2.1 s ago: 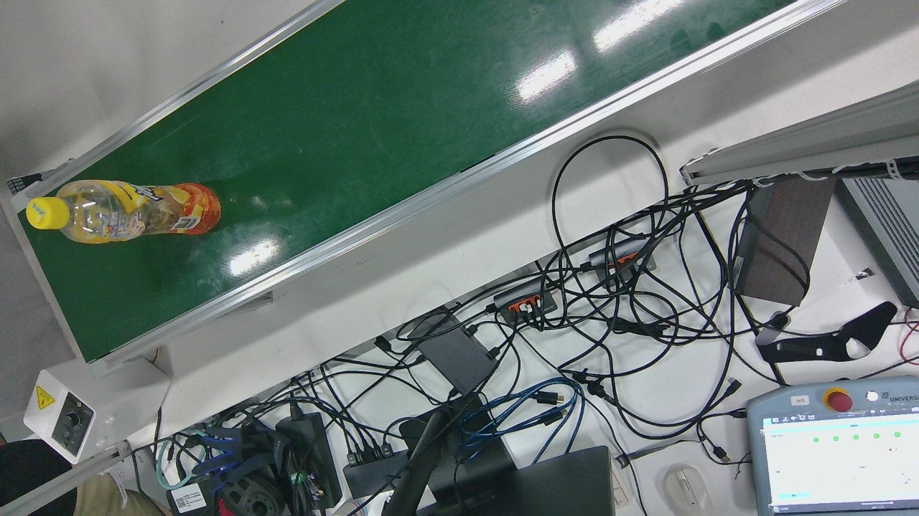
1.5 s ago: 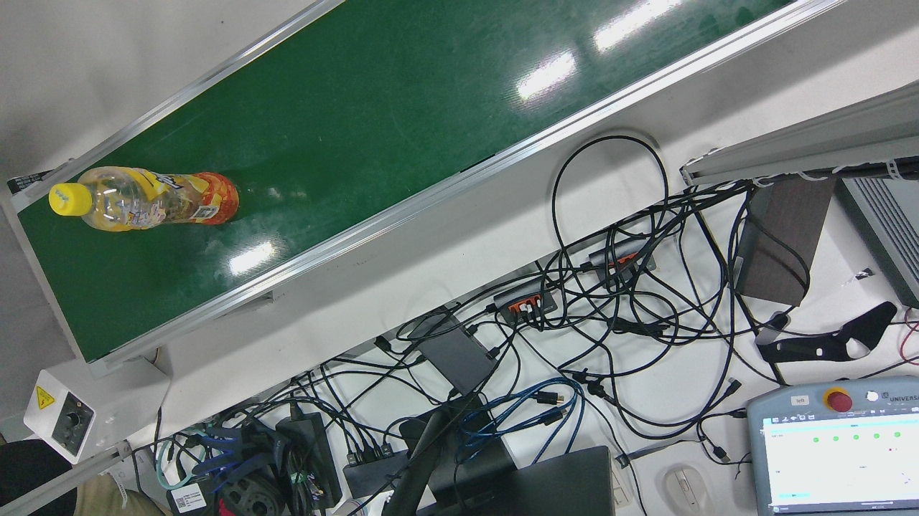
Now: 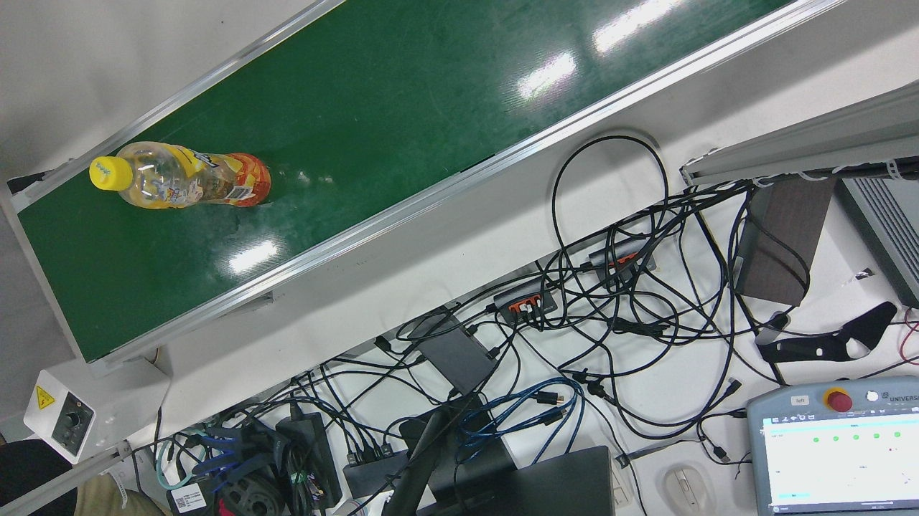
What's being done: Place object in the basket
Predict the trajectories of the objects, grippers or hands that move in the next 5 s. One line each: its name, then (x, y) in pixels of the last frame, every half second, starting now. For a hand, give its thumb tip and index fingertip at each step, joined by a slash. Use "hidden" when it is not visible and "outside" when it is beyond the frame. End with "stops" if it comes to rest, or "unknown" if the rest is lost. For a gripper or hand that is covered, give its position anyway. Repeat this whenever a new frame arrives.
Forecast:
plastic bottle with yellow cap: (179, 176) (199, 164) (219, 152) (239, 140) (259, 129) (279, 116) (296, 105) (312, 95) (328, 85) (347, 74) (367, 63)

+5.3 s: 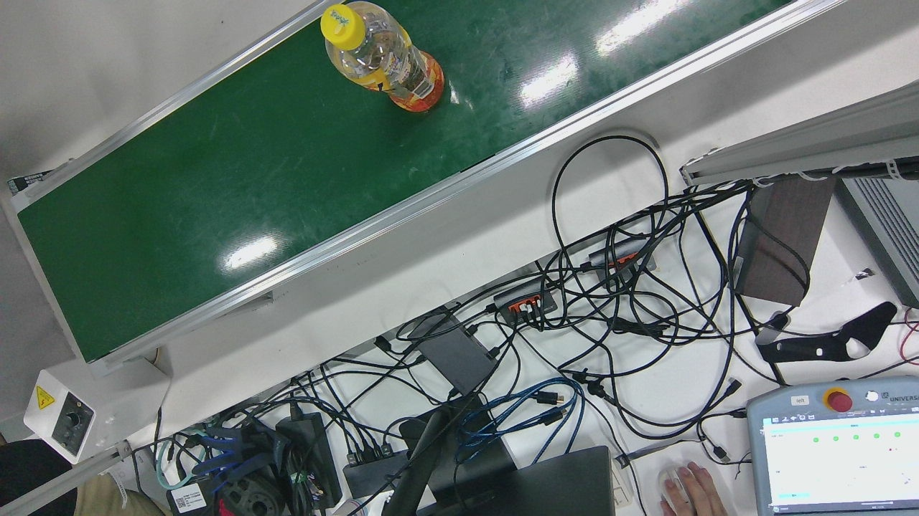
plastic bottle with yellow cap: (381, 56) (409, 41) (433, 29) (451, 18) (476, 7) (500, 1) (521, 0) (543, 0) (565, 0) (586, 0) hidden

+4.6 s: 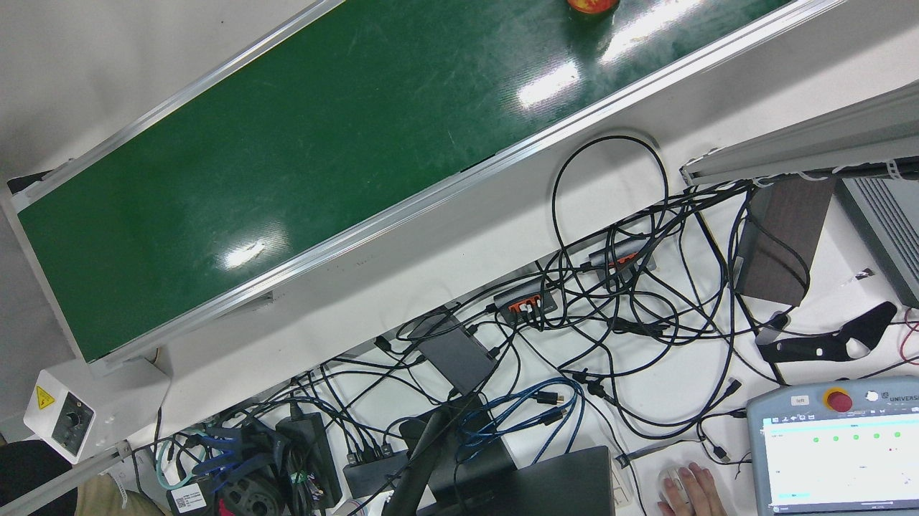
human hand: (661, 503)/(666, 480) (664, 504)/(669, 480) (667, 504)/(673, 480) (669, 504)/(676, 480) (670, 502)/(679, 478) (670, 501)/(681, 476) (670, 508)/(687, 482) (669, 515)/(691, 487) outside outside outside

